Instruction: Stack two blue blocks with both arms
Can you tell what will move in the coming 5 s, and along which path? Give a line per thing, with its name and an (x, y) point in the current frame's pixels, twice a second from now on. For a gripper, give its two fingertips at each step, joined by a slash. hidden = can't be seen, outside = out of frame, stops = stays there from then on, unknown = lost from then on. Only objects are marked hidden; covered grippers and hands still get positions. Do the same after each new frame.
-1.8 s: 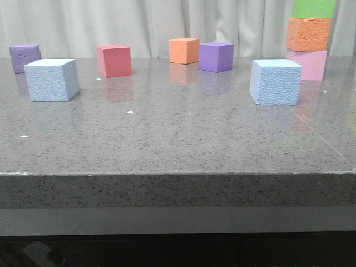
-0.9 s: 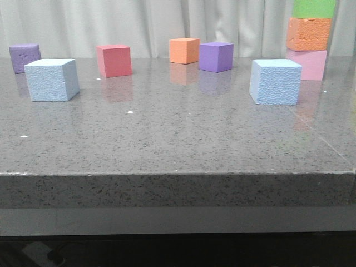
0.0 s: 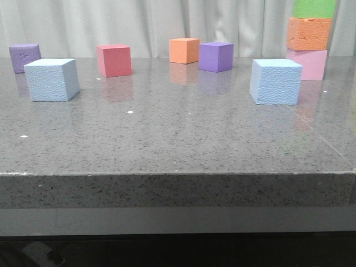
light blue foam block: (276, 82) (276, 82) (276, 82) (276, 82) (276, 82) (276, 82) (276, 82) (278, 82) (276, 81) (236, 56) (199, 64)
right gripper: outside outside outside outside outside (284, 8)/(327, 9) (256, 36)/(302, 32) (255, 78)/(302, 72) (253, 89)/(297, 81) (211, 64)/(255, 52) (175, 73)/(219, 62)

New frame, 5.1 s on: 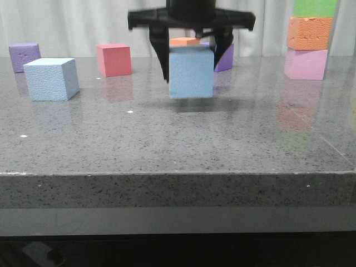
light blue foam block: (191, 72) (188, 87) stops
right gripper: (167, 81)/(211, 71) (166, 97)/(208, 87) outside outside outside outside outside outside outside outside outside

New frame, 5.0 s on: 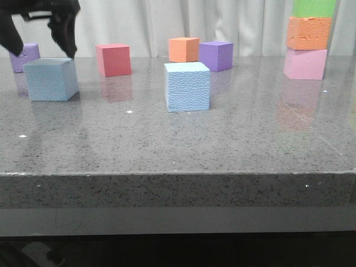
light blue foam block: (52, 80) (52, 80) (66, 48) (129, 8) (188, 25) (190, 30) (188, 36) (188, 39) (189, 39) (187, 45) (187, 47)
left gripper: (19, 53)/(73, 56) (26, 76)/(76, 81) (42, 48)/(91, 58) (121, 11)/(150, 20) (191, 37)/(201, 44) (193, 44)/(201, 52) (191, 50)/(199, 58) (191, 53)/(199, 61) (192, 52)/(200, 60) stops

